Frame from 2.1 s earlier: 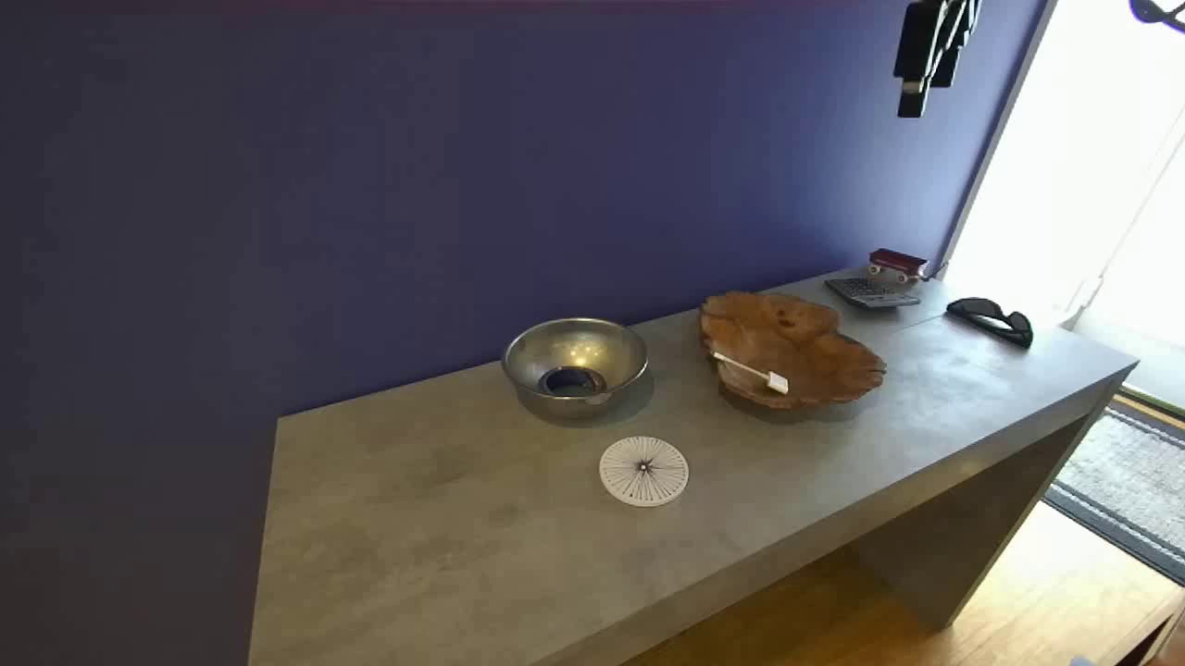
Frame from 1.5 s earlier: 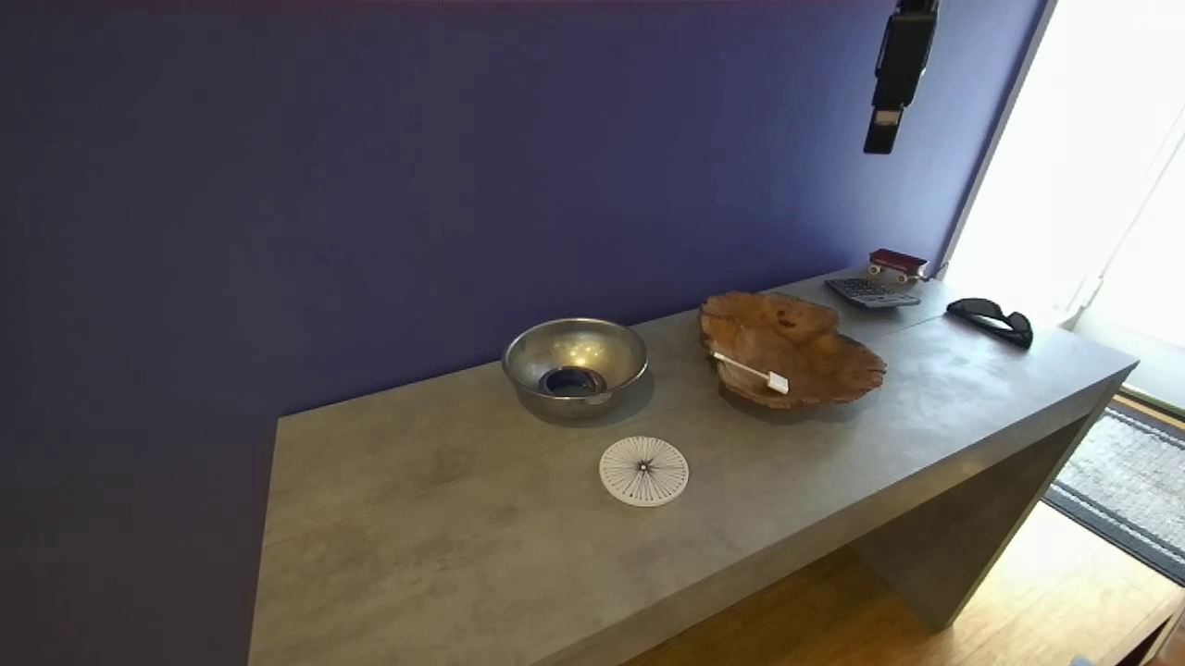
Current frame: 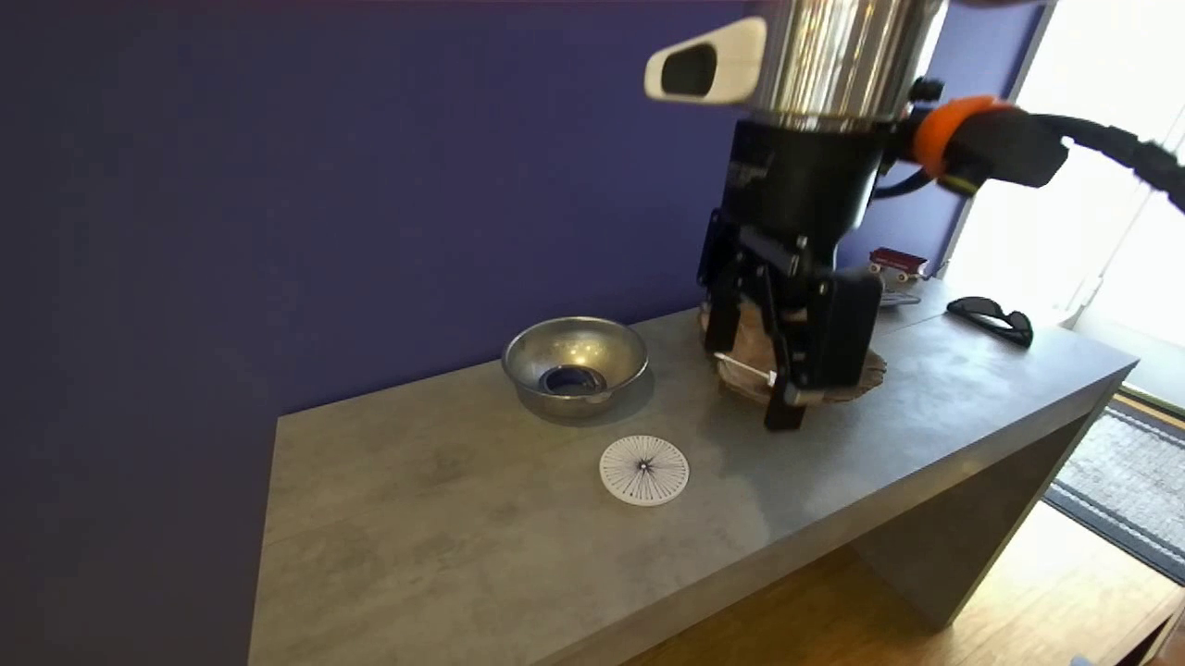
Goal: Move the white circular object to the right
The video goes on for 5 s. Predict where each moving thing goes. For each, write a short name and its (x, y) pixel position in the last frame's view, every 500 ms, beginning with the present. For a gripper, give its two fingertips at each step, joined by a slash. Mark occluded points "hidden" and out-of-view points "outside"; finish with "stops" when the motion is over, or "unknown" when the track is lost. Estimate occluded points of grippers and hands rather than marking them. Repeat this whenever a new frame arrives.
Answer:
gripper: (716, 354)/(773, 425) (630, 520)/(679, 610) (614, 523)/(658, 613) (566, 474)/(576, 547) (564, 471)/(568, 538) (590, 454)/(588, 510) (587, 447)/(582, 504) (604, 451)/(605, 512) (594, 451)/(589, 510) (588, 452)/(581, 510) (590, 460)/(580, 519)

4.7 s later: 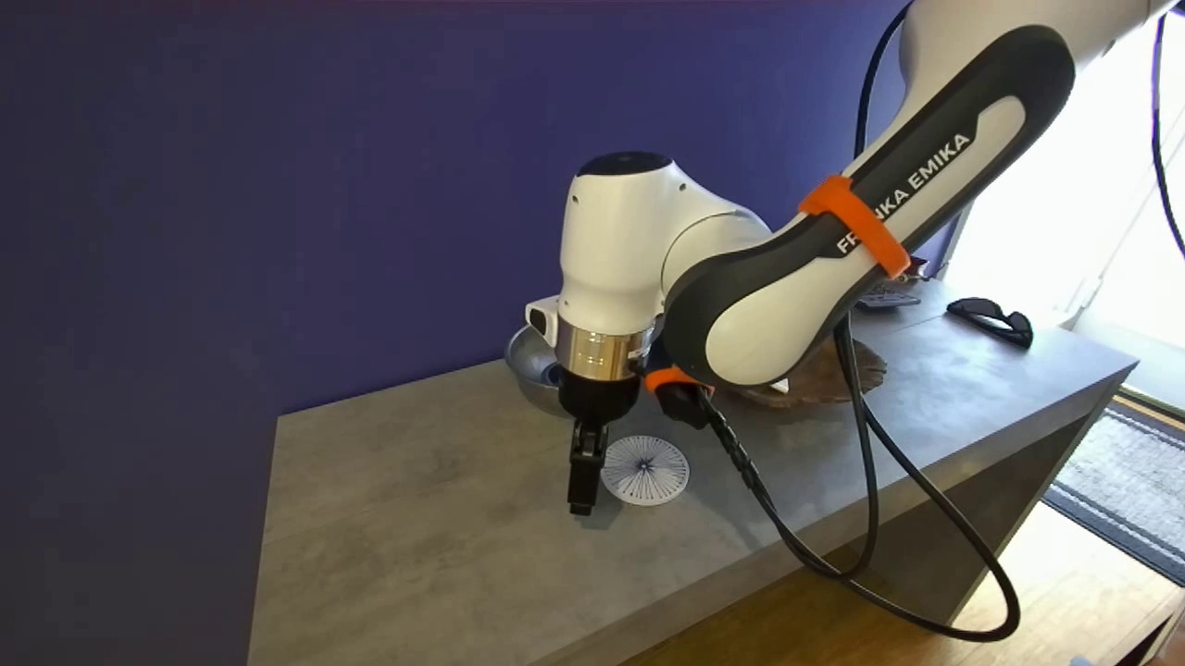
white circular spoked disc: (644, 470) (644, 470) (656, 467) (668, 465) (677, 459) (686, 454) (714, 444) (742, 439) (770, 437) (781, 437) (781, 437)
gripper: (587, 451)/(579, 509) (592, 458)/(581, 517) (622, 442)/(617, 497) (629, 441)/(638, 495) (641, 437)/(652, 490) (645, 432)/(661, 484) (666, 426)/(692, 471) (699, 427)/(731, 469) (728, 434)/(766, 475) (728, 435)/(768, 475) (697, 425)/(732, 465)

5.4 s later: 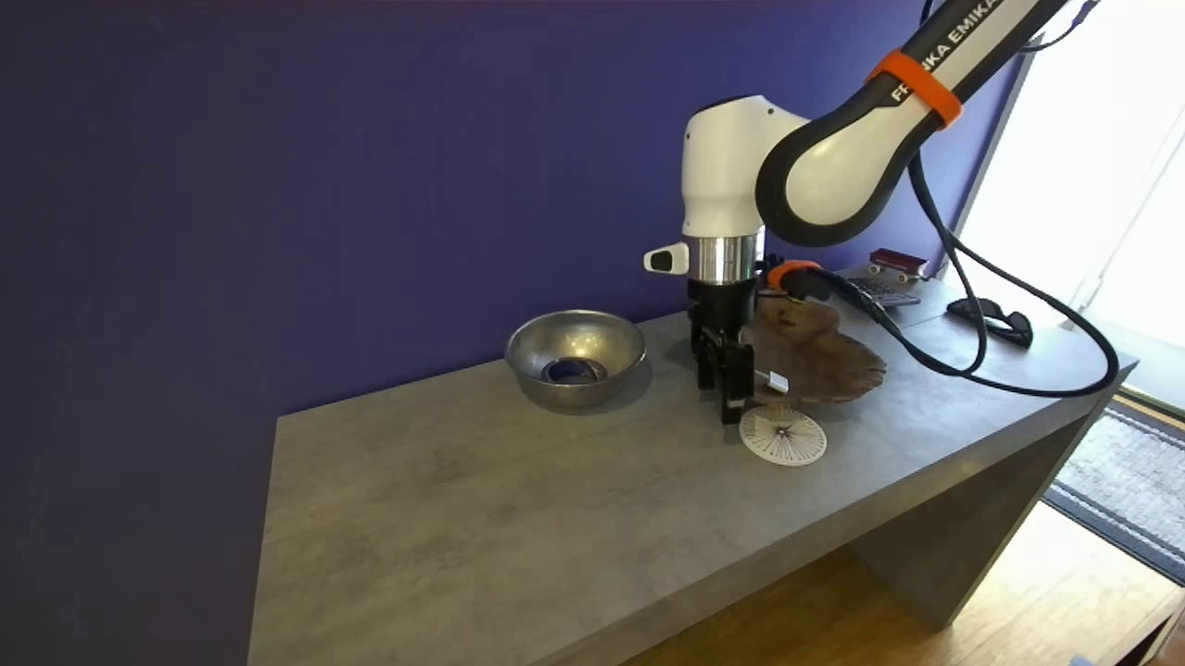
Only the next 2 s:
carved wooden bowl: (789, 352) (797, 350) (800, 350) (812, 335) (822, 326)
small white spatula: (752, 372) (760, 367) (763, 364) (775, 350) (783, 339)
gripper: (706, 389)/(729, 421) (716, 369)/(745, 403) (717, 374)/(752, 412) (738, 361)/(767, 396) (748, 353)/(771, 388)

